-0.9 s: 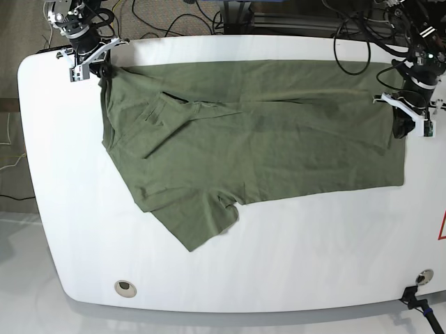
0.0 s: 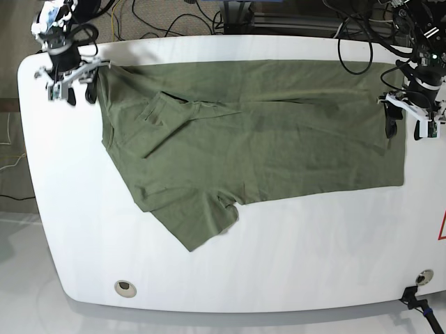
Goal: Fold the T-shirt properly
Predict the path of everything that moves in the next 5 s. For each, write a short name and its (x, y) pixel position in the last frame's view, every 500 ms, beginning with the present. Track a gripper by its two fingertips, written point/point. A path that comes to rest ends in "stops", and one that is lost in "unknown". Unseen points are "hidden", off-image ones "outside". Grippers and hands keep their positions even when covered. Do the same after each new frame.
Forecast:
robot's left gripper: (416, 141)/(392, 140) (419, 163)/(396, 163) (417, 178)/(397, 179) (409, 183)/(391, 187) (400, 183)/(382, 187) (401, 183)/(383, 186) (415, 189)/(397, 193) (418, 180)/(400, 186) (402, 180)/(385, 187) (386, 184)/(379, 186) (388, 193)/(388, 194)
robot's right gripper: (90, 106)/(74, 106) (117, 166)/(100, 168) (129, 195)/(114, 195) (136, 209)/(122, 208) (149, 201)/(135, 201) (149, 197)/(148, 197) stops

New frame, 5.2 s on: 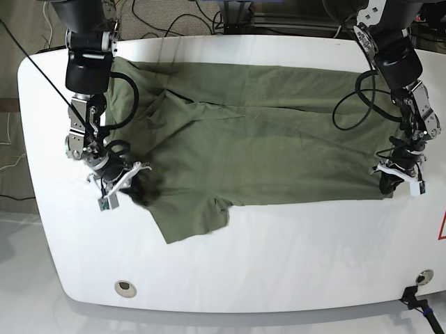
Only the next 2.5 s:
olive green T-shirt: (245, 140) (247, 131) (239, 112) (238, 97) (240, 92) (240, 91)
robot's left gripper: (389, 195)/(388, 195) (393, 182)/(392, 182) (391, 153)/(390, 153) (396, 123)/(395, 122) (401, 110)/(395, 107) (431, 134)/(396, 125)
robot's right gripper: (141, 194)/(140, 194) (132, 190)/(131, 190) (111, 141)/(110, 141) (118, 102)/(117, 102) (124, 88)/(108, 93) (118, 101)/(101, 108)

